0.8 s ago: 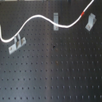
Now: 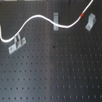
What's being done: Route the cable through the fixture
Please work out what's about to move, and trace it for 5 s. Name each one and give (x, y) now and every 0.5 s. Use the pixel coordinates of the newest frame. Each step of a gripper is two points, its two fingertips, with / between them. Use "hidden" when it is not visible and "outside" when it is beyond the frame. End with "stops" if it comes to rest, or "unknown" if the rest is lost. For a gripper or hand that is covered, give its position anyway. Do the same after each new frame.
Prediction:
white cable with red tape: (48, 20) (50, 21) (51, 21) (52, 22) (52, 22) (53, 23) (53, 23) (52, 23) (52, 22) (50, 21) (50, 21)
robot gripper: outside (96, 12)/(98, 13) (96, 13)/(98, 14) (95, 14)/(97, 15) (92, 15)/(94, 16) (91, 16)/(93, 16) (91, 16)/(93, 16) (90, 11)/(92, 12) outside outside outside

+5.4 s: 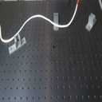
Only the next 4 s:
white cable with red tape: (50, 21) (52, 22) (53, 23) stops

